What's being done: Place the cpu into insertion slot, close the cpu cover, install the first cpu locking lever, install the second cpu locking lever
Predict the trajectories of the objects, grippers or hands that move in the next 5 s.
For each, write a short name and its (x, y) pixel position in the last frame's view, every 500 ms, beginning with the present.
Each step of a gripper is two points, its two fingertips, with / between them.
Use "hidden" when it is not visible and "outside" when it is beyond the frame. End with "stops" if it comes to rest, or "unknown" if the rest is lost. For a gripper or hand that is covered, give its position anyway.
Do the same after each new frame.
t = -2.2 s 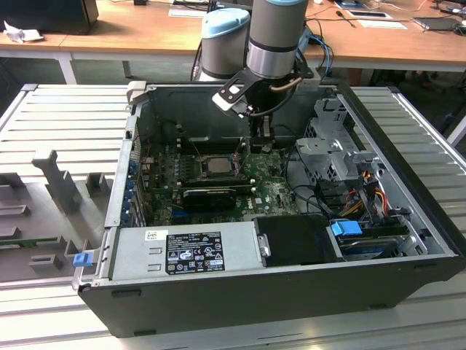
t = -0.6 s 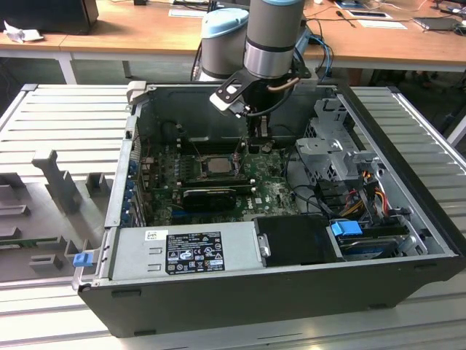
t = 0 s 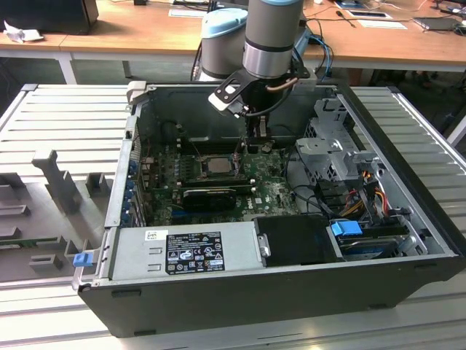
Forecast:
metal CPU socket cover: (240, 153) (239, 153) (239, 153) (239, 153) (238, 153) (237, 153) (235, 153) (226, 161) (220, 166) stops
gripper: (252, 153)/(252, 153) (251, 153)/(251, 153) (250, 153)/(250, 153) (250, 153)/(250, 153) (250, 153)/(250, 153) (248, 153)/(248, 153) (242, 154)/(242, 154) (236, 158)/(236, 158) (230, 161)/(230, 161) (224, 160)/(224, 160) (220, 160)/(220, 159)

